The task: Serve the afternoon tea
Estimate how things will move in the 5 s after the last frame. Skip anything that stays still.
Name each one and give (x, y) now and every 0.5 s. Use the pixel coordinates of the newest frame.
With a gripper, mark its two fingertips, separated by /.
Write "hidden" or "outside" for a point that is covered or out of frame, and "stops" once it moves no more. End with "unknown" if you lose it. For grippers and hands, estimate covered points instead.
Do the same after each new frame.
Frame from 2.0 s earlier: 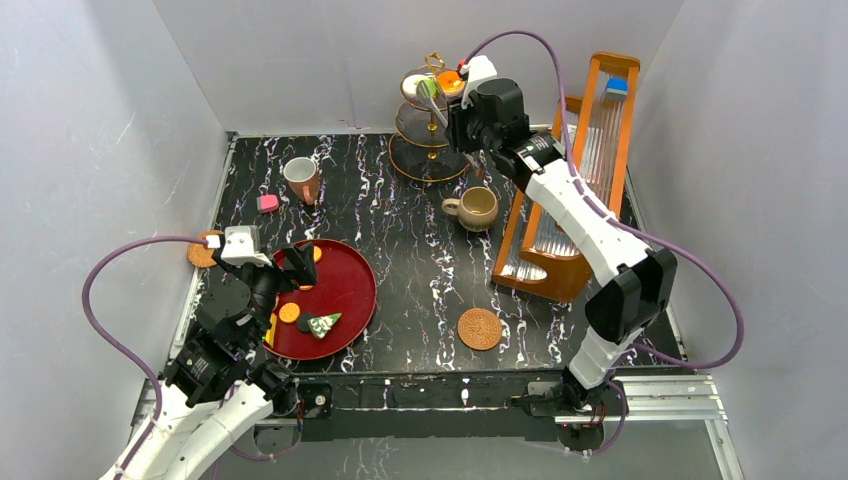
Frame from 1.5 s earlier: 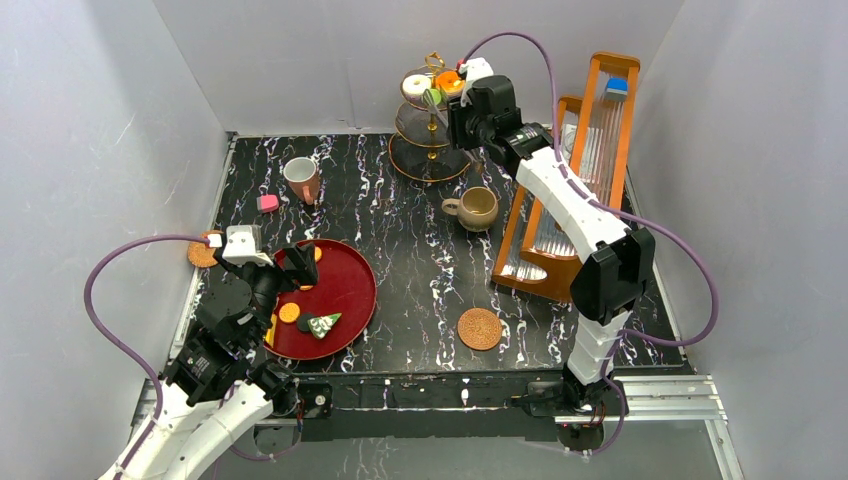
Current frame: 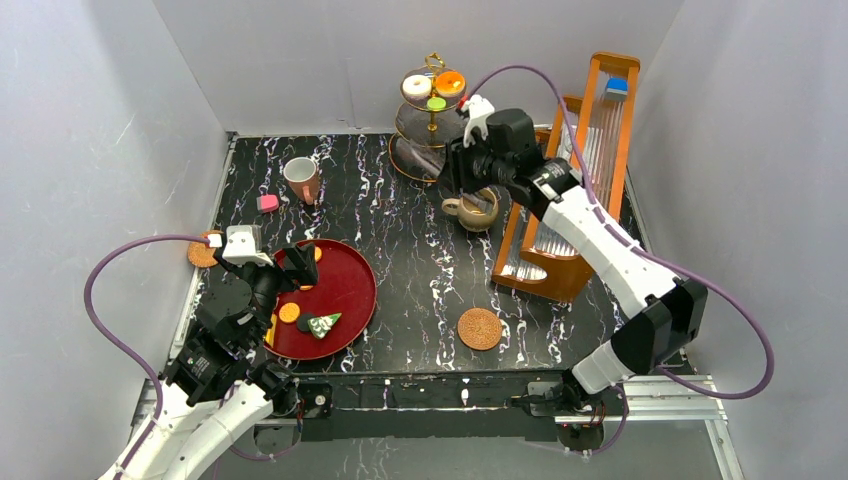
metal serving tongs: (448, 179) (408, 247) (383, 291) (374, 307) (371, 311) (365, 313) (367, 302) (386, 267) (419, 220) (450, 178) (456, 170)
green cake slice: (323, 324) (323, 324) (323, 324) (323, 324) (323, 324) (323, 323) (328, 306) (345, 262) (384, 198) (427, 142) (436, 135)
robot's right gripper: (435, 181)/(450, 175) (400, 261)/(408, 247) (390, 308)/(391, 289) (389, 319)/(387, 299) (386, 319)/(383, 298) (382, 320)/(379, 302) (378, 313)/(376, 299) (387, 290)/(388, 277) (425, 221)/(434, 212) (448, 180)/(459, 175) (454, 174)/(466, 170)

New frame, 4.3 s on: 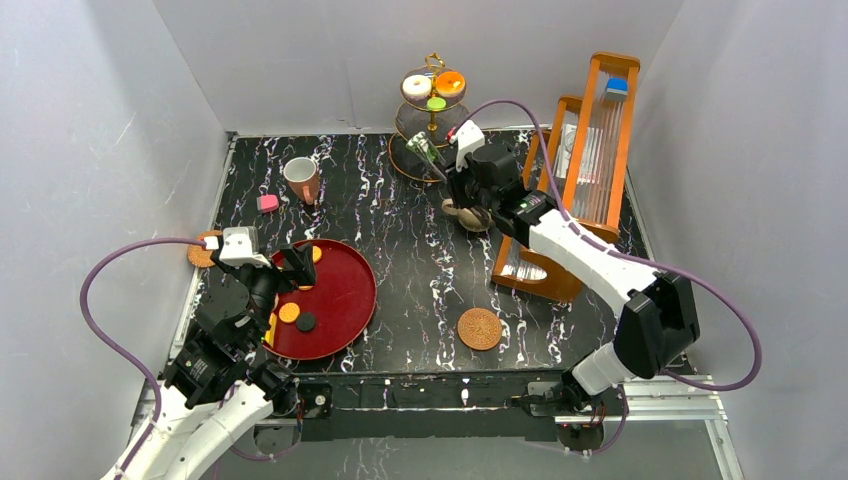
metal serving tongs: (447, 182) (455, 172) (458, 167) (461, 160) (463, 155) (465, 151) (465, 150) (470, 164) (465, 190) (431, 235) (384, 283)
green cake slice: (421, 146) (435, 137) (439, 131) (442, 126) (446, 122) stops
robot's right gripper: (447, 187)/(458, 181) (454, 176)/(465, 173) (455, 169)/(467, 166) (459, 161)/(470, 159) (458, 157)/(470, 156) (456, 152)/(473, 150) (459, 153)/(475, 151) (465, 154)/(481, 151) (460, 194)/(474, 191) (417, 243)/(429, 235) (379, 297)/(385, 283)

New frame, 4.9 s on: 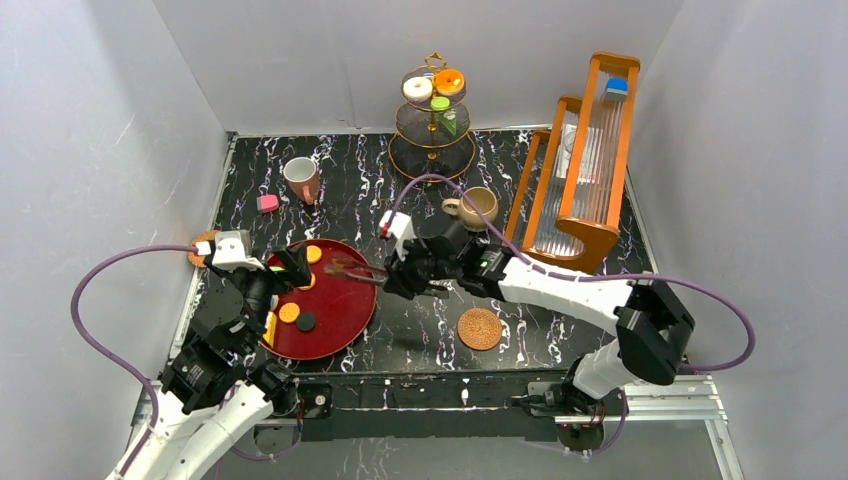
metal serving tongs: (387, 278) (367, 310) (358, 316) (358, 318) (357, 316) (357, 315) (358, 313) (385, 260) (425, 179) (427, 163) (428, 153)
black round cookie: (305, 322) (305, 322) (305, 322) (306, 320) (306, 319) (306, 318) (310, 316) (341, 246) (395, 144) (405, 131) (412, 121)
robot's left gripper: (262, 244)/(303, 241) (247, 249)/(288, 242) (244, 250)/(286, 242) (244, 250)/(285, 242) (244, 250)/(285, 242) (244, 250)/(285, 242) (244, 250)/(285, 242) (246, 249)/(287, 242) (251, 248)/(292, 242) stops
robot's right gripper: (383, 289)/(390, 276) (364, 321)/(367, 304) (358, 327)/(360, 308) (359, 330)/(361, 310) (359, 327)/(362, 307) (358, 324)/(361, 307) (360, 320)/(363, 305) (378, 271)/(385, 259) (420, 180)/(432, 173) (417, 163)/(430, 158) (419, 150)/(433, 146)

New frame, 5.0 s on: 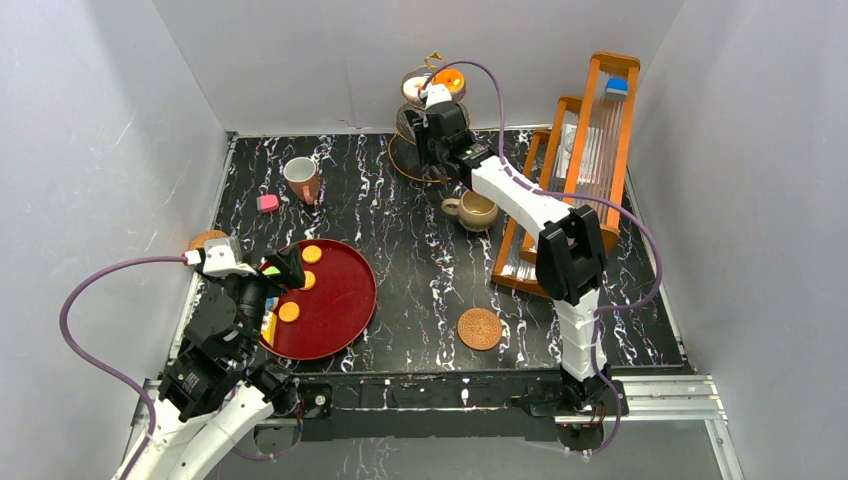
metal serving tongs: (428, 152) (428, 151) (428, 151) (426, 154) (416, 170) (396, 214) (375, 253) (360, 276) (353, 285) stops
robot's right gripper: (419, 150)/(433, 146) (420, 148)/(436, 145) (419, 148)/(436, 145) (416, 150)/(431, 146) (407, 169)/(422, 162) (389, 215)/(401, 204) (362, 273)/(371, 259) (355, 300)/(363, 284) stops

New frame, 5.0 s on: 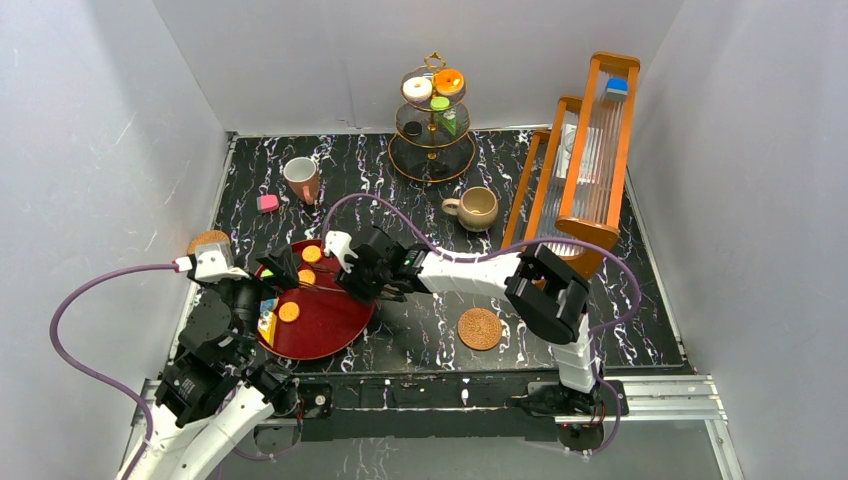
metal serving tongs: (352, 286) (350, 285) (356, 277) (393, 221) (430, 179) (438, 165) (440, 162) (441, 160) (441, 161) (438, 169) (425, 193)
orange round biscuit: (306, 277) (306, 277) (312, 268) (353, 201) (400, 148) (411, 135) (418, 132) (422, 132) (423, 138) stops
robot's right gripper: (350, 297)/(359, 280) (347, 294)/(354, 280) (353, 289)/(360, 275) (390, 225)/(400, 216) (423, 179)/(436, 173) (429, 167)/(442, 162) (433, 163)/(446, 159) (434, 161)/(450, 156) (435, 160)/(453, 155) (435, 164)/(451, 158) (420, 195)/(435, 188)

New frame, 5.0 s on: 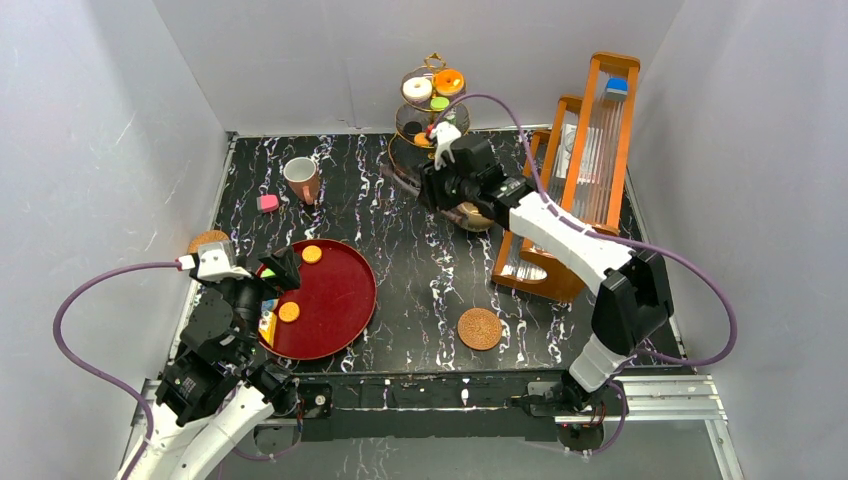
metal serving tongs: (424, 195) (379, 250) (356, 265) (351, 266) (349, 268) (350, 268) (352, 260) (388, 220) (441, 179) (463, 166) (466, 160)
orange round biscuit: (311, 253) (311, 253) (311, 253) (311, 253) (310, 253) (311, 256) (313, 247) (352, 199) (412, 150) (438, 137) (441, 134)
robot's right gripper: (417, 201)/(431, 194) (370, 261)/(382, 250) (353, 275)/(365, 263) (348, 276)/(360, 263) (345, 277)/(356, 265) (346, 277)/(356, 266) (349, 269)/(358, 258) (385, 227)/(396, 218) (443, 176)/(456, 172) (455, 168)/(469, 165) (455, 159)/(472, 155)

